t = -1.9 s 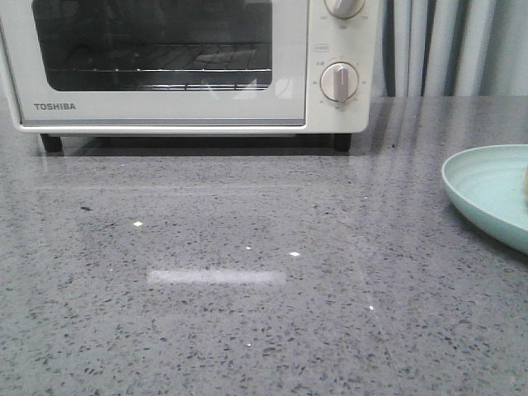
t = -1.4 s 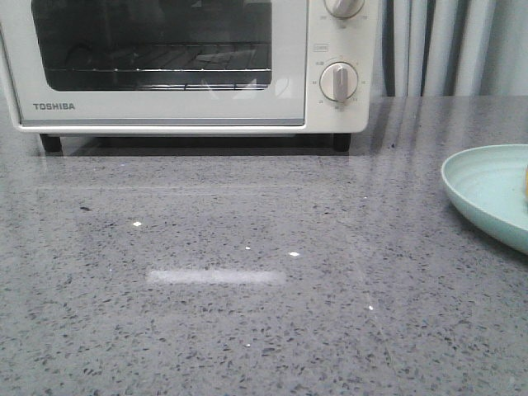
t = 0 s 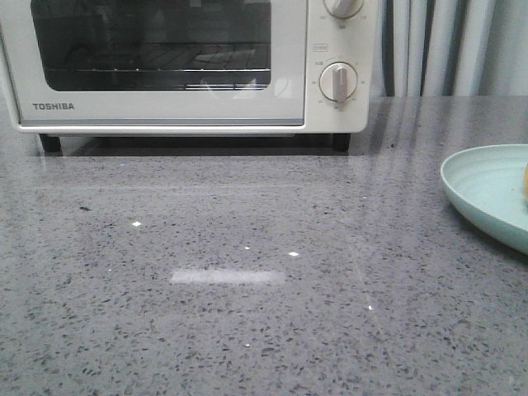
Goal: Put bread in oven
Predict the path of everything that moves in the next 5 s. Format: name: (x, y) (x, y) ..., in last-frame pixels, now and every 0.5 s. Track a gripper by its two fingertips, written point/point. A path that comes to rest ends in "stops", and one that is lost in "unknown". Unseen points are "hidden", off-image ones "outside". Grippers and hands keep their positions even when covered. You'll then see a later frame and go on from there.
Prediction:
toaster oven door with glass window: (157, 56) (157, 56) (157, 56) (157, 56) (157, 56) (157, 56) (157, 56) (157, 56) (155, 57) (150, 96) (150, 163)

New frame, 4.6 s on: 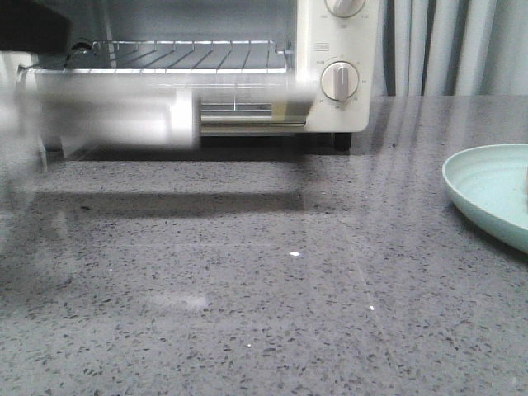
toaster oven door with glass window: (148, 106) (150, 163) stops
golden croissant bread: (526, 183) (526, 183) hidden hidden hidden hidden hidden hidden hidden (355, 2) (252, 15)
right gripper: outside outside outside outside (523, 162)/(526, 162) (526, 183)/(526, 181) (526, 198)/(526, 194) (526, 198)/(526, 194) outside outside outside

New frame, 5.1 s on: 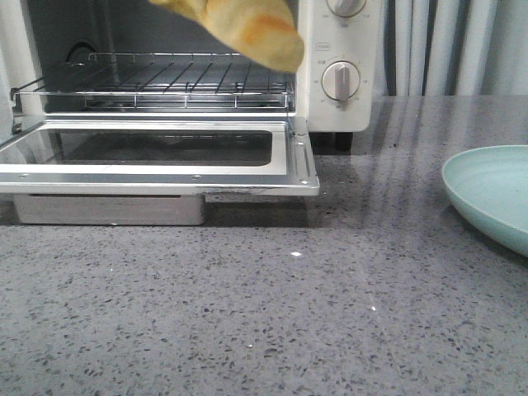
golden croissant bread: (231, 18) (221, 31) (210, 43) (202, 54) (203, 56) (201, 58) (195, 60) stops
right gripper: outside outside outside (188, 48)/(157, 34) (185, 56)/(154, 40) (174, 66)/(161, 43) (164, 64)/(177, 42) (156, 44)/(177, 27) (148, 24)/(177, 12) (142, 8)/(177, 0) outside

